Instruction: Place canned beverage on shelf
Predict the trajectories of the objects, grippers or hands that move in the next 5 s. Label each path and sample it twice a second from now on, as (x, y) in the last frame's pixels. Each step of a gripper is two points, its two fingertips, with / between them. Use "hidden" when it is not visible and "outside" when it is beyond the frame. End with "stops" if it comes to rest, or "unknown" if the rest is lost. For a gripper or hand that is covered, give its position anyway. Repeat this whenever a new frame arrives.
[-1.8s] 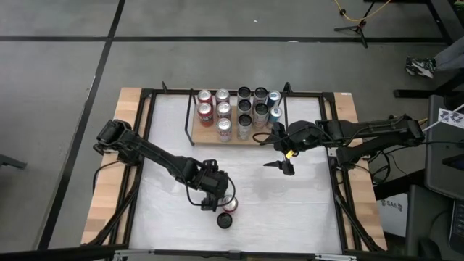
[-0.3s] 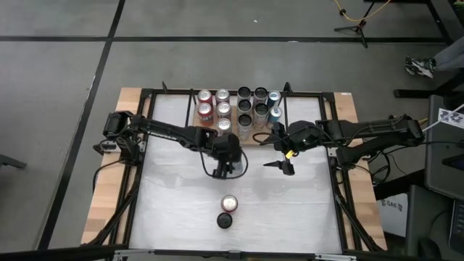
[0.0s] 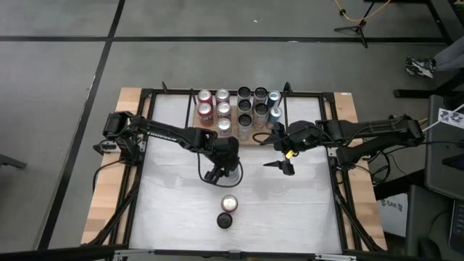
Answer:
robot's left gripper: (235, 165)/(230, 174) (230, 168)/(223, 176) (232, 167)/(223, 176) (233, 167)/(224, 176) (235, 165)/(224, 177) (236, 157)/(226, 170) (218, 144)/(212, 160) (199, 140)/(196, 158) stops
robot's right gripper: (263, 165)/(260, 146) (263, 165)/(260, 146) (263, 165)/(260, 146) (263, 165)/(260, 146) (263, 165)/(260, 146) (260, 163)/(257, 144) (248, 168)/(243, 149) (232, 173)/(228, 154) (229, 173)/(227, 155) stops

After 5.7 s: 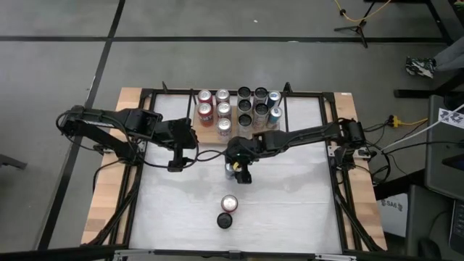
slim blue and silver can: (231, 170) (231, 170) (231, 170) (231, 170) (231, 170) (233, 170) (237, 168) (246, 163) (262, 150) (271, 137) (274, 133)
robot's right gripper: (232, 175)/(231, 158) (228, 172)/(227, 154) (228, 173)/(228, 156) (229, 175)/(230, 158) (229, 174)/(229, 158) (229, 171)/(229, 161) (232, 172)/(232, 161) (243, 168)/(243, 156) (263, 153)/(263, 141) (270, 137)/(272, 126) (273, 133)/(274, 123)

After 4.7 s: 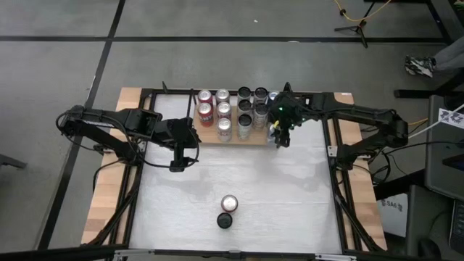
robot's right gripper: (271, 135)/(273, 125) (273, 133)/(274, 123) (273, 135)/(274, 125) (271, 134)/(273, 124) (271, 134)/(273, 124) (272, 137)/(274, 122) (272, 135)/(275, 120) (271, 135)/(274, 120) (267, 130)/(270, 115) (258, 144)/(258, 128) (253, 164)/(249, 146)

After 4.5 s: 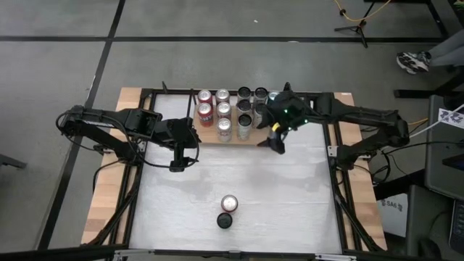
white can with black top: (225, 220) (225, 220) (225, 220) (225, 220) (225, 220) (225, 220) (225, 220) (225, 220) (225, 220) (221, 229) (234, 187)
robot's left gripper: (201, 143)/(198, 160) (200, 147)/(200, 164) (227, 186)/(224, 206) (228, 209)/(226, 230) (223, 212)/(223, 232) (219, 214)/(221, 234) (219, 214)/(223, 233) (225, 212)/(229, 229) (226, 213)/(229, 228) (223, 222)/(224, 236) (234, 183)/(233, 198)
robot's right gripper: (258, 144)/(258, 128) (253, 164)/(249, 146) (253, 165)/(249, 147) (253, 166)/(249, 147) (253, 166)/(249, 147) (253, 166)/(249, 147) (254, 166)/(250, 147) (254, 166)/(250, 147) (254, 166)/(250, 147) (255, 169)/(250, 151) (259, 170)/(254, 152)

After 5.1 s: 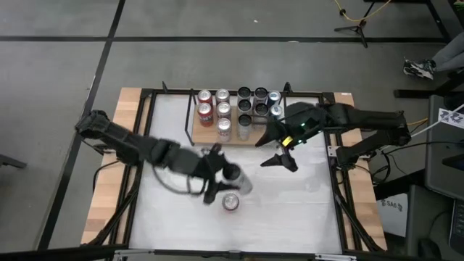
white can with black top: (237, 178) (251, 154) (253, 165) stops
robot's left gripper: (239, 172)/(238, 187) (253, 148)/(252, 160) (255, 158)/(254, 169) (259, 162)/(258, 173) (259, 161)/(258, 174) (259, 160)/(258, 175) (249, 156)/(248, 172) (227, 144)/(226, 163) (215, 144)/(215, 164) stops
robot's right gripper: (260, 166)/(255, 148) (274, 149)/(272, 129) (267, 155)/(265, 136) (264, 160)/(263, 141) (264, 160)/(263, 142) (264, 160)/(263, 142) (264, 160)/(263, 142) (260, 155)/(263, 138) (257, 161)/(262, 146) (251, 168)/(256, 152) (252, 169)/(257, 153)

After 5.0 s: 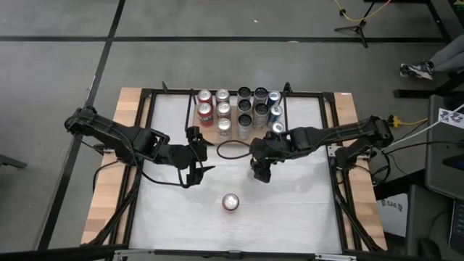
robot's right gripper: (252, 169)/(257, 153) (254, 169)/(259, 154) (254, 170)/(259, 155) (254, 171)/(259, 156) (253, 170)/(258, 155) (251, 175)/(256, 160) stops

